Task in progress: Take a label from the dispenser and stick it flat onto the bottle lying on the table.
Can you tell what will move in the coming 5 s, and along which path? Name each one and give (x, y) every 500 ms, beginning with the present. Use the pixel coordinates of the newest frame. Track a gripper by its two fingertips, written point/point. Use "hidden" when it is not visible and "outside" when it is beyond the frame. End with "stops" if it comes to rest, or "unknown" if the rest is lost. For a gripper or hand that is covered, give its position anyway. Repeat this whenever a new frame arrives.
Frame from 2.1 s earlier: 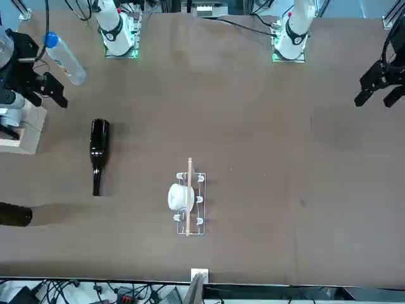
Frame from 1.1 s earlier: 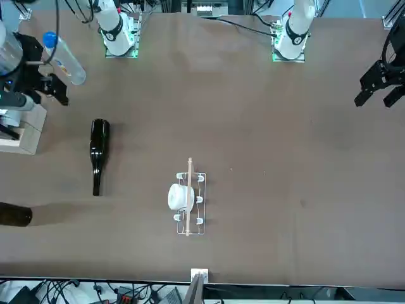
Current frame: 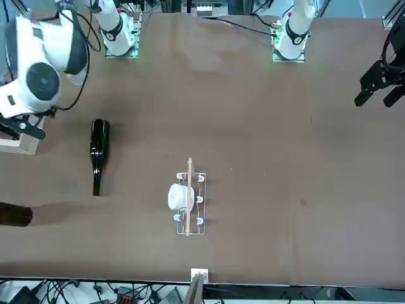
left gripper: (44, 120)/(27, 114) (37, 118)/(23, 117) (30, 115)/(19, 120) (22, 112)/(15, 123) (22, 113)/(15, 125) (21, 114)/(14, 125) (20, 115)/(14, 124) (17, 116)/(13, 123) (17, 117)/(14, 122) stops

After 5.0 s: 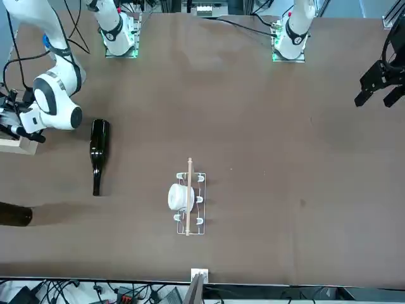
white printed label: hidden hidden hidden hidden hidden hidden hidden hidden hidden (12, 119) (22, 123)
left gripper: (16, 119)/(15, 122) (16, 119)/(14, 121) (15, 118)/(14, 121) (14, 117)/(13, 120) (12, 115)/(10, 118) (8, 111)/(7, 114) (9, 111)/(7, 114) (10, 112)/(9, 115) (11, 115)/(10, 117) (20, 119)/(19, 122) (28, 123)/(27, 126)

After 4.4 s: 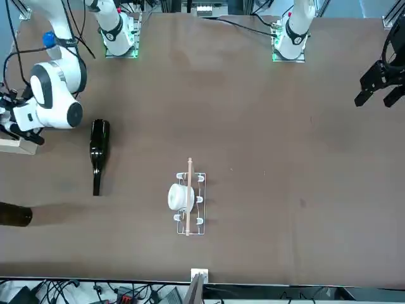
white printed label: (9, 118) (20, 122) (30, 126) (36, 128) (40, 130) (44, 133) (48, 135) (52, 139) (56, 146) (60, 153) hidden
white strip of printed labels: (4, 114) (8, 116) (11, 118) (13, 120) (16, 121) (17, 122) (19, 124) stops
left gripper: (18, 118)/(16, 121) (26, 122)/(25, 125) (35, 126)/(33, 128) (39, 128)/(38, 130) (43, 130)/(41, 132) (46, 132)/(45, 135) (50, 135)/(49, 137) (55, 139)/(53, 141) (60, 143)/(59, 146) (65, 148)/(64, 151) (73, 148)/(72, 150)

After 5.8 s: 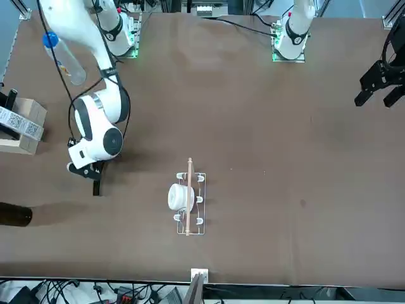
left gripper: (84, 148)/(83, 149) (90, 139)/(89, 140) (97, 131)/(94, 131) (94, 129)/(91, 129) (91, 128)/(88, 128) (91, 128)/(88, 128) (93, 130)/(90, 130) (94, 132)/(92, 132) (95, 133)/(93, 133) stops

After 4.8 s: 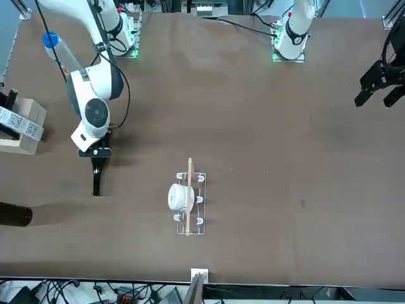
left gripper: (96, 134)/(94, 134) (97, 136)/(94, 136) (98, 136)/(96, 136) (99, 137)/(96, 137) (100, 138)/(98, 138) (103, 138)/(100, 138) (103, 139)/(101, 139) (103, 139)/(101, 139) (104, 141)/(102, 141) stops

